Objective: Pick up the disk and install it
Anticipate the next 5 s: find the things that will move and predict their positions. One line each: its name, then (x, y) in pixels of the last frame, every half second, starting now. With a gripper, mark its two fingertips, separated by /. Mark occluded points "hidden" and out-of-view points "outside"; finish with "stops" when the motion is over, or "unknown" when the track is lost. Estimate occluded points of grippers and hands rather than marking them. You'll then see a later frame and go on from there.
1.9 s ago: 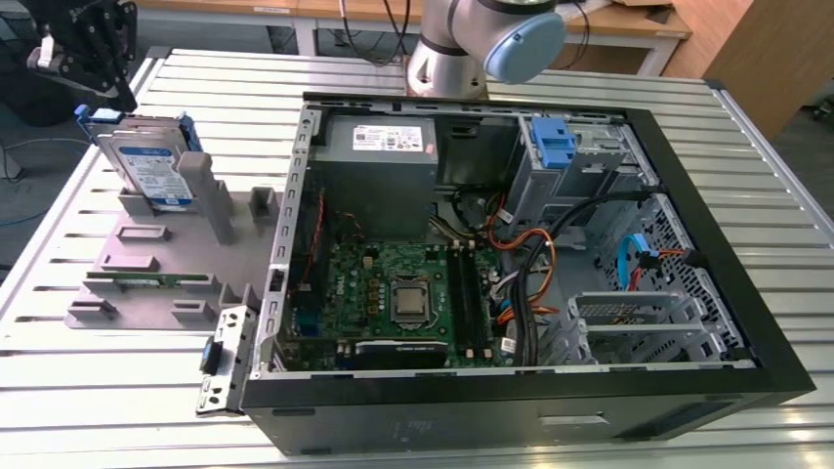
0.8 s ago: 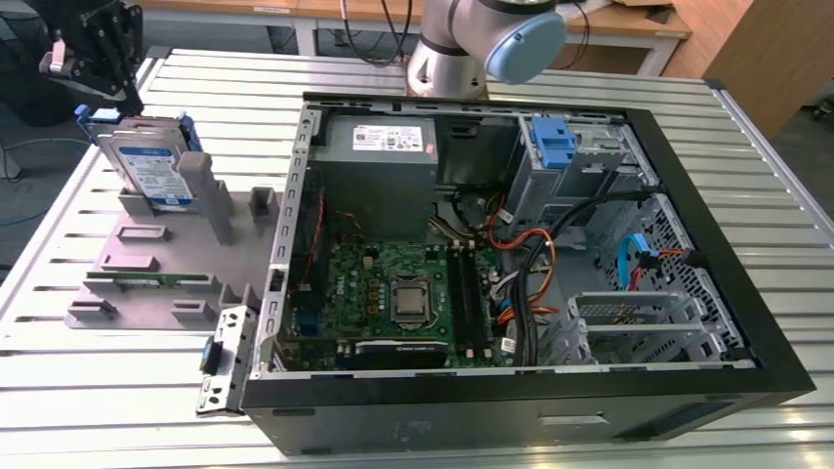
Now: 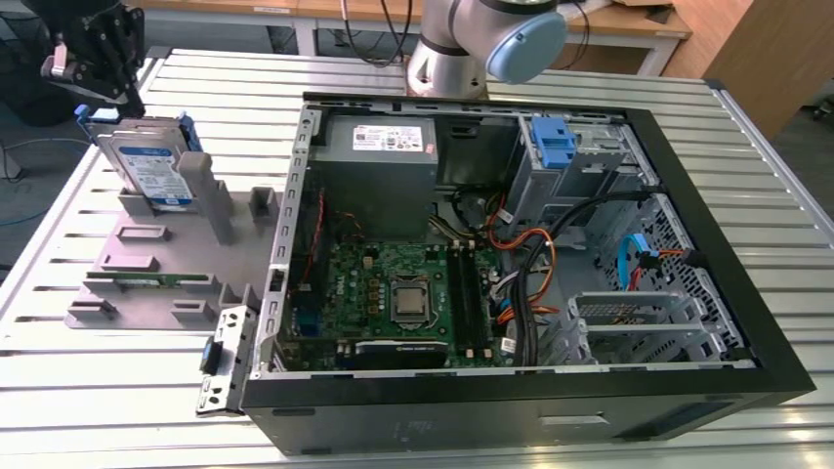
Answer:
gripper: (128, 117)/(128, 117) (129, 118)/(128, 118) (130, 119)/(129, 119) (132, 119)/(131, 120) (129, 119)/(129, 120) (130, 121)/(130, 121) (130, 121)/(130, 121) (132, 119)/(129, 123) (136, 111)/(123, 130) (139, 105)/(118, 134) (139, 105)/(119, 135)

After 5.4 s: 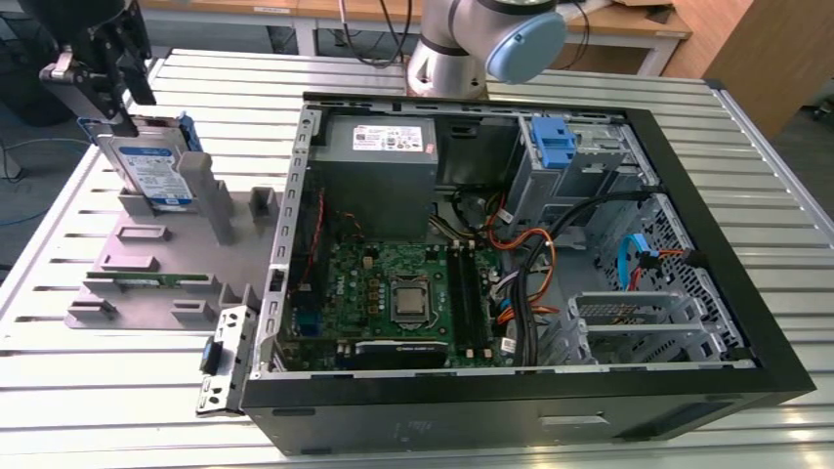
gripper: (139, 107)/(121, 136) (141, 110)/(126, 140) (142, 113)/(128, 143) (143, 117)/(130, 147) (143, 122)/(132, 151) stops

